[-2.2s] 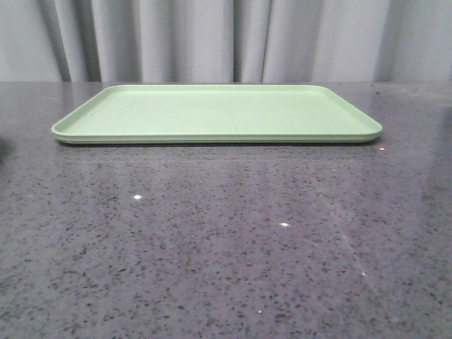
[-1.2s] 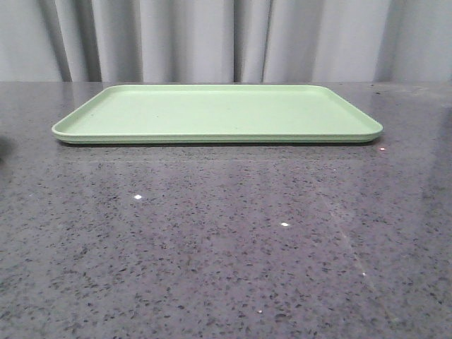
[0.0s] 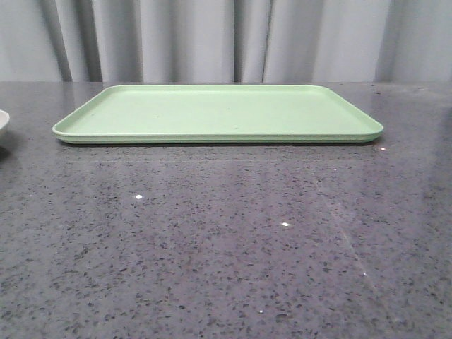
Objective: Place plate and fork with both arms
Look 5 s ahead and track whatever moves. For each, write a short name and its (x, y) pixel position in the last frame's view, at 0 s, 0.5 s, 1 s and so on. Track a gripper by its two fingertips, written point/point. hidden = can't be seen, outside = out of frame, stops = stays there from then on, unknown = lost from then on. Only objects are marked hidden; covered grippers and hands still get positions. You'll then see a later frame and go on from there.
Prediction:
pale pink plate: (3, 121) (5, 128) (11, 69) (24, 9) (82, 13) (172, 37) (207, 63) (219, 82) (223, 91) (224, 99) (225, 105)
yellow fork: hidden hidden hidden hidden hidden (195, 29) (223, 60) (234, 79) (238, 90) (239, 96) (239, 102)
light blue spoon: hidden hidden hidden hidden hidden (165, 32) (195, 61) (206, 80) (209, 89) (210, 97) (211, 101)
robot's left gripper: outside outside outside outside outside (123, 39)/(125, 37) (147, 68)/(149, 66) (155, 91)/(157, 90) (163, 93)/(165, 92) (165, 112)/(167, 111) (165, 112)/(167, 111)

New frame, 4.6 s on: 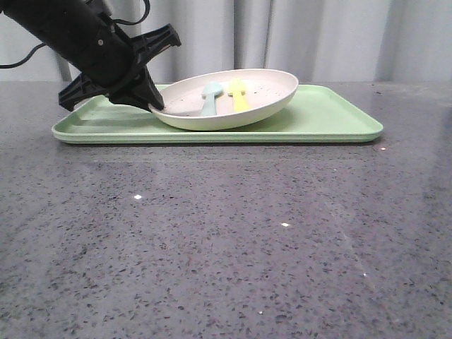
robot's left gripper: (165, 112)/(167, 111) (163, 113)/(169, 109) (154, 117)/(181, 100) (130, 78)/(160, 59) outside outside stops
robot's right gripper: outside outside outside outside outside outside outside outside outside (256, 37)/(294, 45) (234, 95)/(270, 99)

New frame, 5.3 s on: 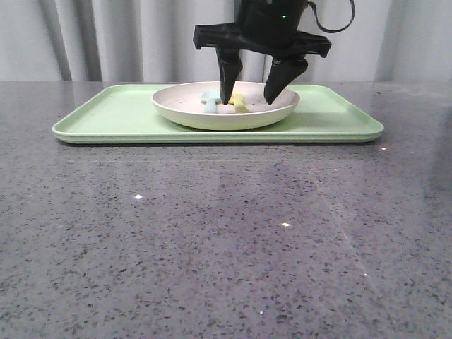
yellow fork: (239, 103) (239, 103) (239, 103) (242, 105) (241, 105) (252, 95) (292, 70) (331, 71) (330, 98) (323, 97) (322, 101)
robot's right gripper: (238, 107)/(273, 109) (241, 110)/(276, 111) (239, 121)/(273, 122) (247, 122)/(265, 122) (249, 121)/(262, 122) (251, 111)/(264, 112) (296, 71)/(310, 72) (340, 84)/(355, 85) (333, 109)/(347, 110) (328, 109)/(342, 110) (326, 108)/(340, 110)

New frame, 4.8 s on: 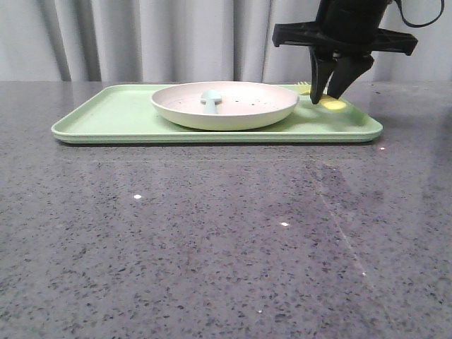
yellow fork: (323, 97) (320, 107) (319, 112) (322, 115) stops
robot's right gripper: (328, 109)/(342, 110) (325, 116)/(339, 117) (325, 122)/(339, 123) (322, 122)/(342, 123) (325, 100)/(350, 101) (380, 0)/(408, 0) outside outside stops

